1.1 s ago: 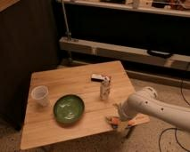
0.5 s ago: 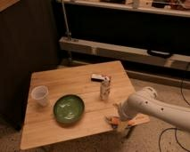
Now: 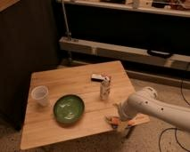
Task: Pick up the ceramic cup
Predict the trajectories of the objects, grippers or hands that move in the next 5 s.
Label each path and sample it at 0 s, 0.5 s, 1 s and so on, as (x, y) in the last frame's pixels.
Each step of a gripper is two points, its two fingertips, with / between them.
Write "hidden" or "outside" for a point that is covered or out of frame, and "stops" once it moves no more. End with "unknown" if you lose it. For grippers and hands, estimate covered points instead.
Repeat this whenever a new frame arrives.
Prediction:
robot's right gripper: (118, 127)/(113, 105) (118, 127)/(113, 105) (117, 124)/(112, 102) (102, 112)/(94, 91) (79, 103)/(65, 84) (72, 100)/(56, 83) (74, 96)/(56, 81) (79, 80)/(59, 71) (78, 76)/(58, 70) (62, 83)/(40, 80) (62, 90)/(41, 89)

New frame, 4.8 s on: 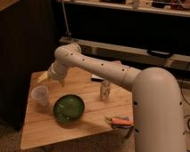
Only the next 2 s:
robot's right gripper: (61, 87)/(39, 85) (60, 92)/(43, 91) (55, 92)/(40, 91) (52, 94)/(36, 93) (53, 99)/(39, 98)

